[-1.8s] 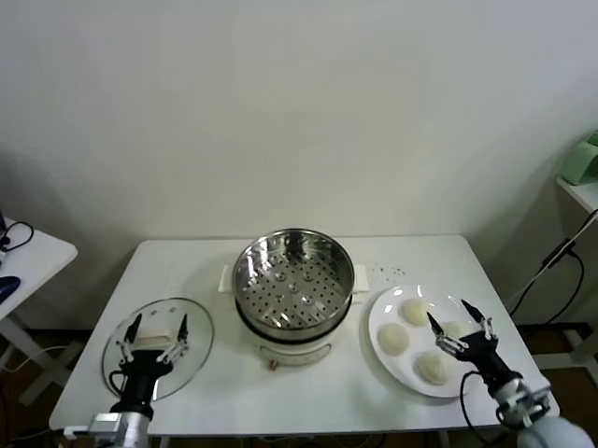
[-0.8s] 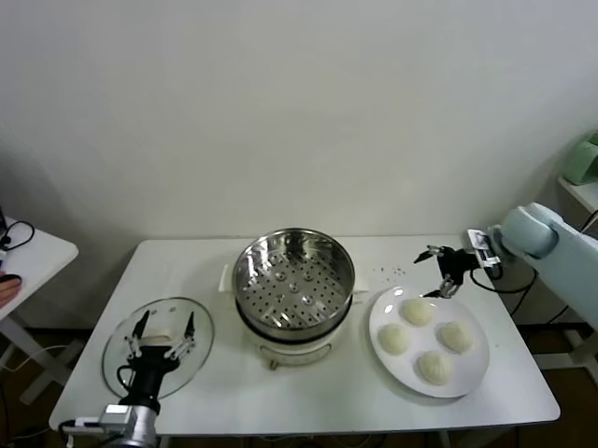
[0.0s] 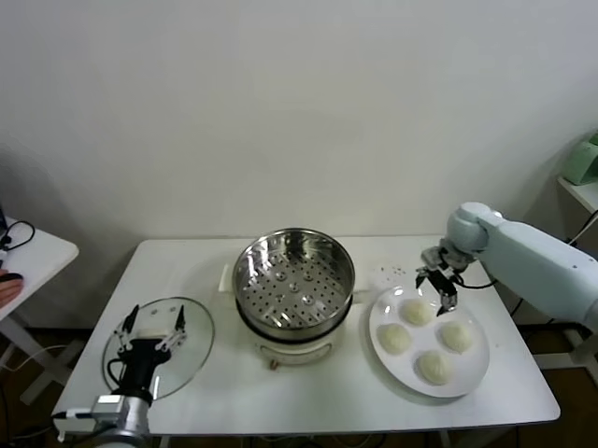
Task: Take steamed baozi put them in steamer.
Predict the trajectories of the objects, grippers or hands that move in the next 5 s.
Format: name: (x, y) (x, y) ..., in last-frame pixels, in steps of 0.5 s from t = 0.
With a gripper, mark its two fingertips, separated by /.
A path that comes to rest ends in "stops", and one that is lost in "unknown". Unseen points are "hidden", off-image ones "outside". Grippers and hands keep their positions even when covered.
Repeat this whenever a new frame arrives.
white steamed baozi: (417, 312) (417, 312) (416, 311) (415, 300) (400, 257) (352, 221) (303, 237) (292, 255) (299, 261) stops
robot's left gripper: (135, 310)/(178, 309) (134, 312)/(178, 311) (133, 312)/(177, 311) (133, 312)/(177, 310) (130, 311)/(174, 310) (128, 311)/(173, 311) (123, 315)/(170, 314) (123, 322)/(169, 321) stops
robot's right gripper: (415, 295)/(434, 323) (408, 298)/(425, 327) (408, 302)/(422, 325) (409, 296)/(422, 317) (386, 238)/(407, 253) (325, 213)/(353, 219) (280, 248)/(309, 248) (281, 261)/(308, 260) (287, 265)/(314, 265) (282, 264)/(316, 263) (299, 240)/(335, 245)

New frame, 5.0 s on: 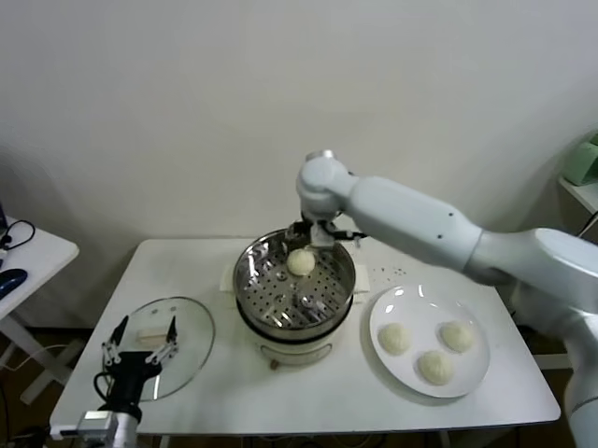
white steamed baozi: (393, 339) (393, 339) (393, 339) (393, 339) (393, 339) (394, 335) (394, 330) (394, 324) (371, 310) (333, 291) (294, 271)
robot's left gripper: (124, 321)/(170, 320) (129, 314)/(175, 314) (133, 310)/(179, 311) (131, 313)/(178, 316) (131, 316)/(178, 319) (132, 316)/(179, 319) (132, 314)/(179, 317) (131, 315)/(178, 318) (134, 316)/(180, 320) (142, 314)/(188, 318) (138, 315)/(184, 319)
robot's right gripper: (299, 240)/(335, 245) (354, 230)/(378, 261) (391, 278)/(406, 311) (391, 312)/(405, 345) (387, 321)/(402, 354) (388, 326)/(403, 358) (387, 326)/(399, 353) (388, 321)/(399, 347) (391, 270)/(399, 296) (344, 216)/(349, 242) (286, 246)/(289, 271)

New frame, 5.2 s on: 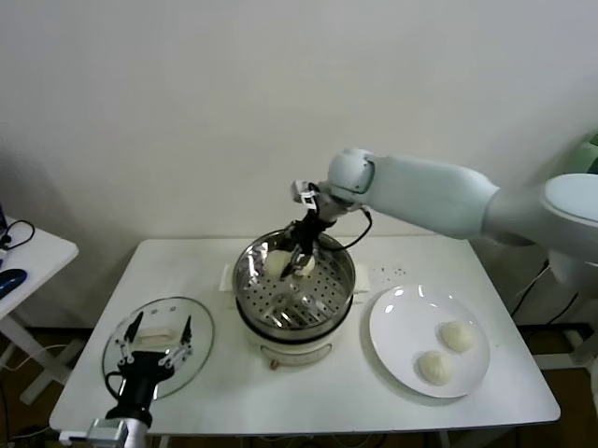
white steamed baozi: (278, 263) (269, 280) (268, 288) stops
white steamed baozi: (435, 367) (435, 367) (435, 367) (435, 367) (435, 367) (435, 367) (435, 367) (435, 367) (435, 367) (435, 367) (435, 346)
robot's left gripper: (139, 316)/(185, 319) (139, 320)/(185, 323) (138, 326)/(184, 329) (140, 327)/(185, 330) (144, 321)/(189, 325) (146, 318)/(190, 322) (141, 328)/(186, 331) stops
robot's right gripper: (275, 258)/(278, 283) (265, 274)/(269, 298) (267, 275)/(272, 303) (280, 259)/(289, 290) (356, 244)/(372, 278) (420, 288)/(436, 325) (431, 331)/(448, 368) (431, 346)/(449, 383) (426, 351)/(444, 388) (429, 358)/(443, 385) (427, 340)/(443, 366)

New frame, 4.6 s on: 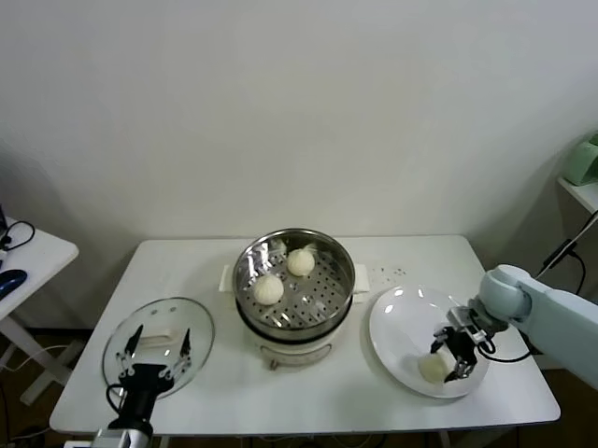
white steamed baozi: (435, 367) (435, 341) (394, 309) (353, 278) (328, 284) (308, 300) (300, 308) stops
robot's left gripper: (139, 330)/(184, 332) (140, 327)/(185, 329) (144, 323)/(190, 327) (143, 325)/(189, 330) (142, 333)/(187, 338) (142, 334)/(187, 339) (140, 334)/(185, 339) (144, 332)/(189, 338) (144, 331)/(189, 336) (145, 324)/(189, 329) (147, 317)/(191, 322)
robot's right gripper: (429, 357)/(443, 384) (426, 329)/(443, 354) (400, 257)/(426, 273) (337, 263)/(367, 267) (308, 292)/(335, 290) (288, 304)/(313, 300) (285, 317)/(309, 312) (283, 321)/(315, 314) (283, 297)/(321, 293) (323, 233)/(357, 255) (410, 242)/(430, 274)

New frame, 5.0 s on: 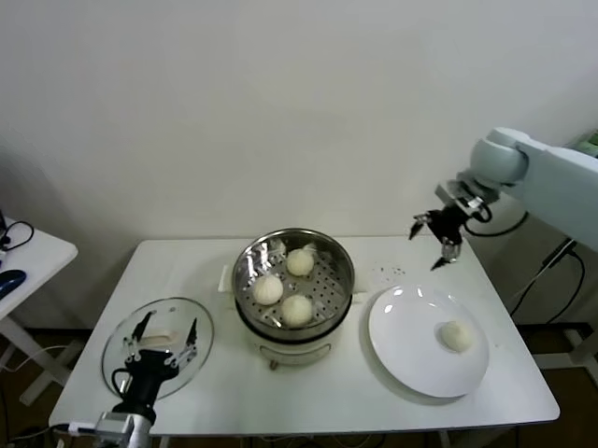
white steamed baozi: (456, 336) (456, 336) (456, 336) (456, 336) (456, 335) (449, 324) (419, 279) (367, 235) (321, 255) (319, 276) (327, 283)
robot's left gripper: (147, 317)/(191, 322) (142, 317)/(187, 322) (142, 320)/(187, 325) (144, 323)/(188, 328) (144, 326)/(188, 331) (143, 326)/(187, 331) (146, 322)/(190, 327) (150, 317)/(195, 323) (154, 313)/(198, 321) (158, 314)/(202, 322) (159, 310)/(203, 318)
robot's right gripper: (410, 242)/(430, 274) (444, 293)/(462, 325) (450, 319)/(470, 351) (448, 322)/(470, 353) (445, 326)/(464, 352) (444, 321)/(460, 345) (417, 272)/(426, 295) (363, 224)/(368, 246) (314, 247)/(319, 269) (318, 271)/(322, 293) (326, 278)/(330, 299)

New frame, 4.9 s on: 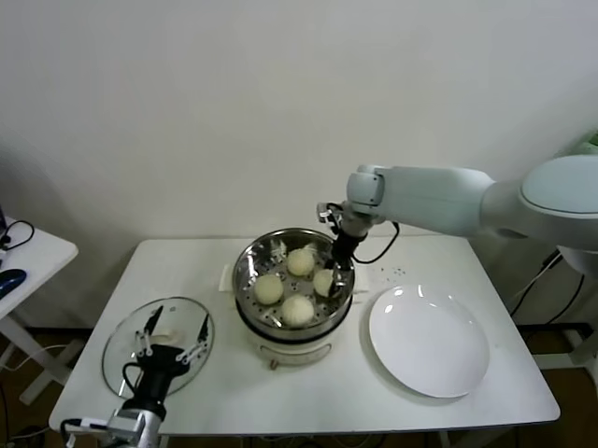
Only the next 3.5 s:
robot's left gripper: (158, 310)/(202, 318) (161, 307)/(205, 314) (164, 303)/(208, 311) (159, 296)/(204, 303) (149, 288)/(196, 293) (141, 286)/(189, 289) (138, 288)/(185, 291) (128, 296)/(175, 297)
robot's right gripper: (325, 277)/(329, 298) (326, 274)/(331, 300) (318, 259)/(324, 287) (307, 229)/(310, 260) (322, 198)/(314, 233) (361, 197)/(339, 226) (407, 231)/(374, 248) (431, 285)/(395, 294)

